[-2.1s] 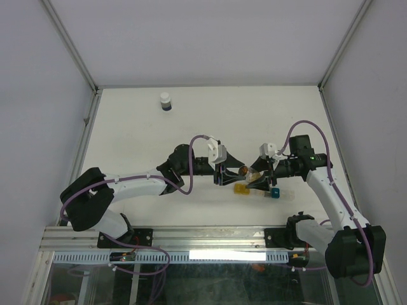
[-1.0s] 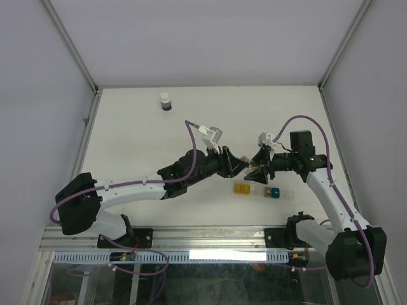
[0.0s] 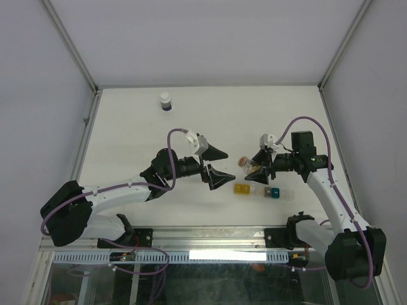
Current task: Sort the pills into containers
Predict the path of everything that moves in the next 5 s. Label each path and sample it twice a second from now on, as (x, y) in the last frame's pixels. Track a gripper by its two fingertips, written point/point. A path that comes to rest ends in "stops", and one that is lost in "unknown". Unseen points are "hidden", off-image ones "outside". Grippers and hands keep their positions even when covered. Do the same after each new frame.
robot's left gripper: (228, 156)/(236, 177) (244, 154)/(246, 173) (247, 160)/(247, 173) (247, 163)/(248, 171) (244, 161)/(249, 165) (241, 160)/(253, 167) (226, 159)/(237, 175) (237, 157)/(237, 182) (239, 159)/(239, 183) (242, 153)/(243, 173) (245, 154)/(245, 170)

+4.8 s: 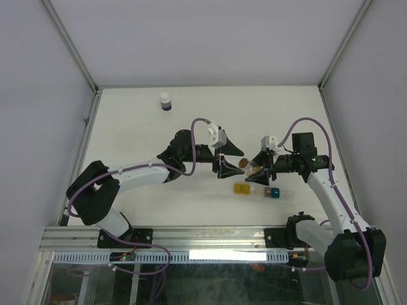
clear pill bottle: (251, 168) (252, 168) (252, 167) (252, 166) (251, 164) (251, 163) (251, 163) (251, 163) (251, 163) (257, 160) (264, 148)
small orange bottle cap: (244, 163) (244, 163) (245, 162) (244, 160) (235, 152) hidden hidden hidden hidden (171, 157) (171, 157)
robot's left gripper: (244, 155)/(245, 171) (246, 157)/(246, 170) (247, 160)/(247, 168) (244, 160)/(249, 164) (237, 149)/(243, 151) (197, 147)/(204, 146) (171, 155)/(179, 152) (169, 157)/(177, 155) (165, 161)/(184, 155) (197, 104)/(215, 96) (213, 89)/(227, 77)
robot's right gripper: (245, 178)/(246, 166) (245, 178)/(246, 166) (245, 178)/(246, 166) (245, 176)/(246, 165) (245, 174)/(247, 163) (246, 173)/(247, 162) (246, 173)/(248, 162) (246, 173)/(248, 162) (246, 173)/(248, 161) (250, 170)/(252, 159) (256, 165)/(260, 154)

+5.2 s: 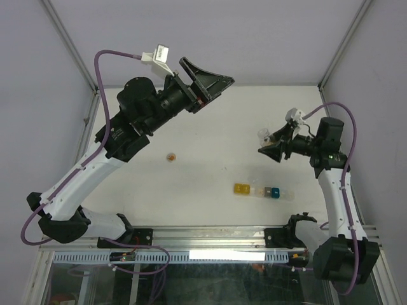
clear pill bottle: (267, 139) (290, 102) (293, 96) (271, 136) (264, 182) (265, 189) (264, 189) hidden hidden hidden hidden
robot's left gripper: (220, 92)/(233, 79) (216, 119)/(232, 121) (204, 148)/(218, 160) (202, 154)/(215, 172) (200, 165)/(213, 183) (194, 165)/(208, 184) stops
robot's right gripper: (259, 148)/(264, 139) (274, 95)/(282, 88) (287, 91)/(292, 81) (260, 144)/(264, 132) (263, 191)/(265, 179) (267, 198)/(269, 187) stops

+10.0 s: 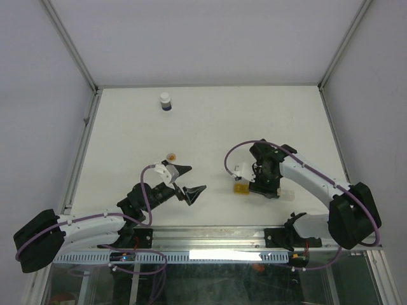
clear pill bottle: hidden hidden hidden hidden hidden hidden hidden hidden (259, 185) (249, 143) (255, 147)
robot's left gripper: (191, 167)/(206, 185) (191, 167)/(206, 185) (191, 167)/(206, 185) (191, 167)/(206, 185) (191, 167)/(206, 185) (192, 168)/(206, 186) (192, 168)/(206, 186) (192, 168)/(206, 185) (194, 169)/(207, 187) (189, 152)/(206, 161) (171, 149)/(192, 150)
robot's right gripper: (269, 196)/(271, 185) (270, 196)/(272, 185) (270, 197)/(272, 186) (270, 197)/(271, 186) (270, 197)/(271, 186) (269, 197)/(270, 185) (269, 196)/(270, 185) (269, 199)/(270, 188) (261, 194)/(264, 183) (239, 148)/(243, 137) (245, 154)/(248, 141)

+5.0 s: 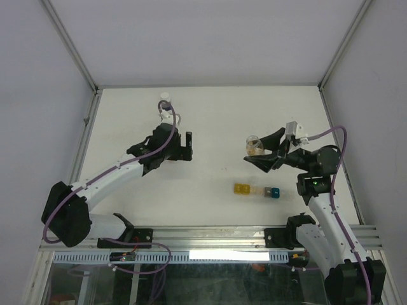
clear pill bottle: (255, 148) (254, 149) (254, 149) (254, 149) (253, 151) (251, 157) (245, 162) (239, 166) stops
small orange bottle cap: (171, 157) (171, 157) (171, 157) (171, 157) hidden (218, 166) (221, 165) (226, 163) (228, 164) stops
robot's left gripper: (169, 150)/(191, 151) (162, 153)/(179, 155) (165, 155)/(178, 157) (167, 157)/(177, 158) (174, 156)/(182, 157) (210, 160)/(213, 163) (220, 160)/(221, 164) (226, 159)/(228, 163) (227, 161)/(229, 164) (228, 163)/(231, 166) (229, 163)/(233, 167)
robot's right gripper: (245, 155)/(248, 142) (244, 156)/(247, 144) (244, 156)/(247, 145) (244, 156)/(247, 145) (243, 158)/(246, 147) (245, 165)/(247, 152) (237, 177)/(237, 165) (235, 178)/(236, 166) stops

